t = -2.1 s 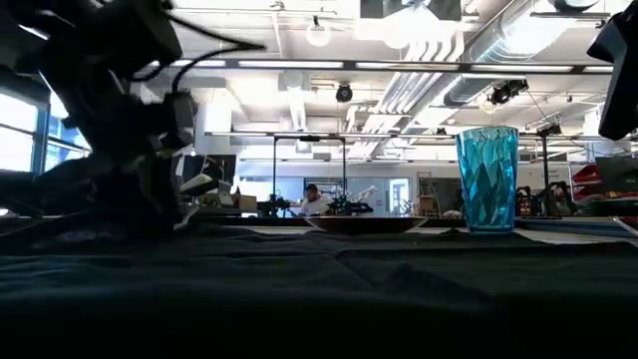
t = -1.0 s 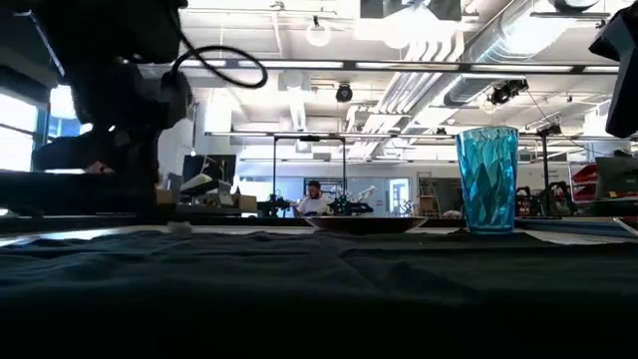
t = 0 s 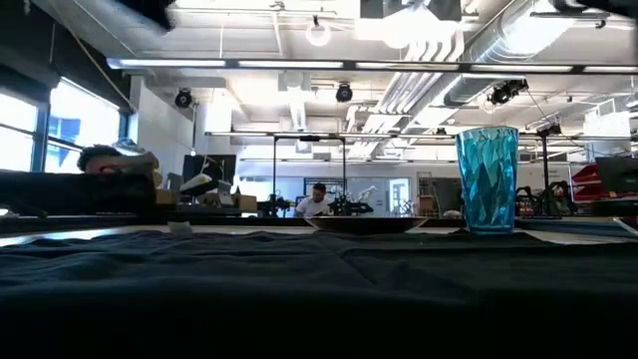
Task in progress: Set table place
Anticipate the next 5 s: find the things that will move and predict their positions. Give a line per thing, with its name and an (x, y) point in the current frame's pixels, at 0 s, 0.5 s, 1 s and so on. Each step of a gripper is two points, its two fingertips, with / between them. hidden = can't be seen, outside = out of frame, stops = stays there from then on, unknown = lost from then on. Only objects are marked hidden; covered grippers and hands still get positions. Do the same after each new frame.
black cloth napkin: (319, 291) (319, 291) (319, 291) (319, 291) (319, 291) (319, 291) (319, 291) (316, 252) (318, 200) (319, 179) (319, 179)

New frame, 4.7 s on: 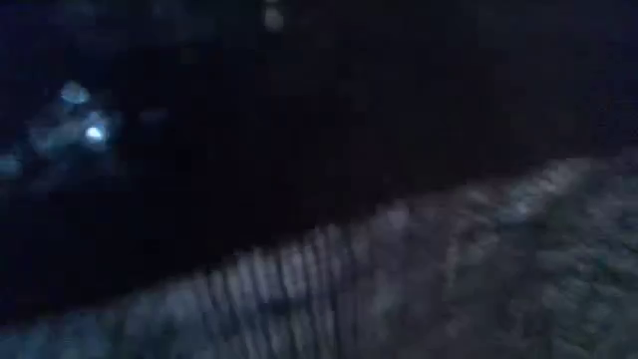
black cloth napkin: (319, 179) (319, 179) (327, 201) (319, 179) (313, 171) (310, 199) (306, 224) (305, 228) (306, 230) (320, 244) (324, 247)
left gripper: outside outside outside outside (18, 80)/(26, 76) (62, 128)/(71, 123) (108, 173)/(118, 168) (117, 185)/(129, 180) (106, 192)/(129, 187) (115, 167)/(131, 149) (43, 215)/(82, 208)
right gripper: outside outside outside outside outside (520, 165)/(529, 169) (507, 181)/(515, 184) (490, 194)/(499, 197) (478, 201)/(487, 205) (489, 175)/(496, 180) (531, 211)/(561, 215)

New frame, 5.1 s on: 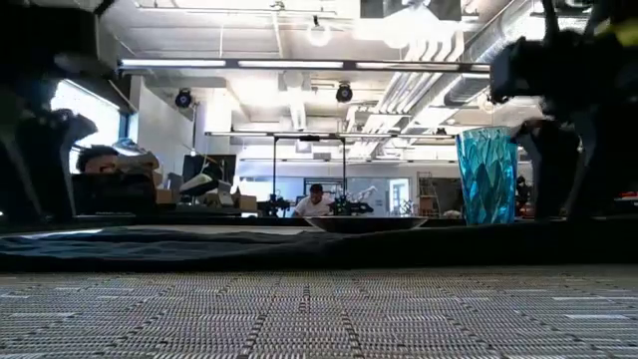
black cloth napkin: (324, 247) (324, 247) (324, 247) (324, 247) (324, 247) (324, 247) (324, 247) (319, 239) (311, 226) (307, 187) (311, 173)
left gripper: (24, 229)/(70, 225) (52, 183)/(93, 185) (73, 154)/(111, 159) (72, 190)/(107, 191) (71, 227)/(104, 222) (71, 248)/(98, 242) (73, 248)/(89, 244) (80, 228)/(92, 226) (92, 195)/(102, 193) (118, 123)/(128, 121) (102, 108)/(112, 106)
right gripper: (540, 221)/(576, 225) (526, 190)/(560, 187) (515, 169)/(547, 162) (512, 194)/(544, 190) (510, 218)/(541, 218) (512, 233)/(538, 234) (520, 233)/(535, 234) (529, 221)/(539, 222) (538, 201)/(548, 202) (521, 143)/(531, 145) (549, 120)/(559, 122)

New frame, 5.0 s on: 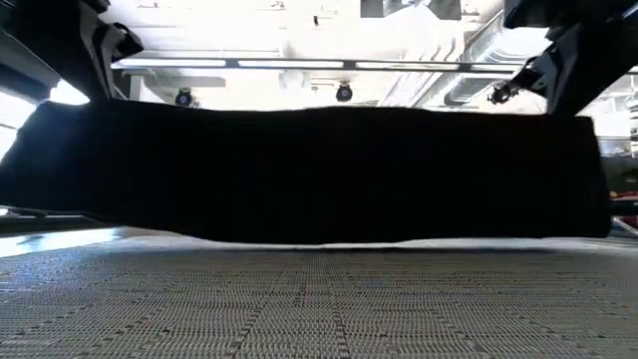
black cloth napkin: (311, 173) (319, 86) (321, 222) (357, 239) (363, 240) (363, 240) (363, 240) (361, 238) (378, 235) (395, 232) (409, 222)
left gripper: (102, 108)/(112, 106) outside (100, 179)/(110, 177) (113, 187)/(126, 180) (136, 166)/(150, 163) (217, 194)/(229, 187) (239, 221)/(249, 214) (242, 223)/(251, 216) (273, 233)/(281, 226) (303, 242)/(311, 236) (327, 249)/(335, 243)
right gripper: (549, 120)/(559, 122) outside (612, 203)/(622, 207) (566, 201)/(576, 206) outside outside outside outside outside outside outside

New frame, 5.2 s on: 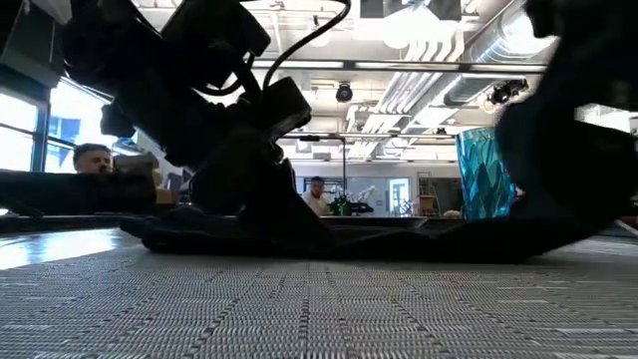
black cloth napkin: (409, 206) (374, 194) (336, 197) (307, 207) (279, 217) (266, 223) stops
left gripper: (327, 249)/(335, 243) (298, 194)/(306, 187) (187, 189)/(198, 182) (179, 163)/(189, 156) (171, 136)/(180, 130) (198, 137)/(207, 131) (249, 156)/(257, 149) (274, 164)/(282, 157) (262, 155)/(270, 149) (256, 154)/(264, 148) (276, 182)/(285, 173)
right gripper: (534, 102)/(543, 110) (415, 58)/(424, 66) (339, 73)/(347, 81) (292, 104)/(299, 112) (244, 136)/(251, 143) (263, 160)/(270, 169) (325, 179)/(335, 192) (362, 193)/(374, 207) (363, 199)/(376, 211) stops

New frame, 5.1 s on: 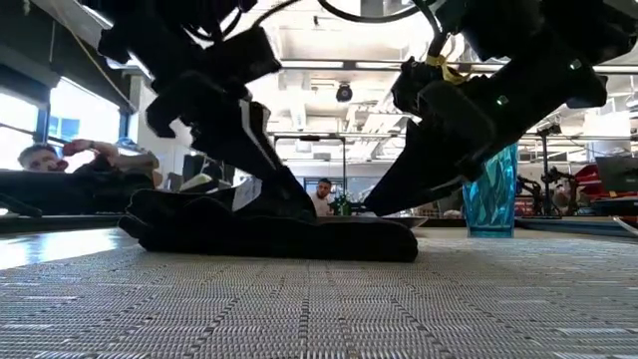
black cloth napkin: (261, 225) (257, 218) (255, 217) (260, 229) (261, 231) (267, 234) (278, 236) (290, 238) (282, 242) (259, 248) (236, 254)
left gripper: (280, 187)/(289, 177) (251, 156)/(259, 148) (214, 146)/(222, 139) (166, 194)/(176, 187) (179, 158)/(201, 155) (187, 196)/(212, 192) (202, 200)/(222, 194) (238, 130)/(252, 123) (284, 132)/(295, 125) (334, 184)/(346, 175) (385, 235)/(396, 224)
right gripper: (363, 203)/(377, 215) (367, 208)/(380, 218) (371, 212)/(382, 221) (373, 216)/(384, 225) (342, 182)/(354, 196) (339, 198)/(355, 211) (392, 216)/(407, 225) (459, 202)/(469, 209) (498, 206)/(507, 214) (517, 223)/(528, 233) (537, 240)/(550, 252)

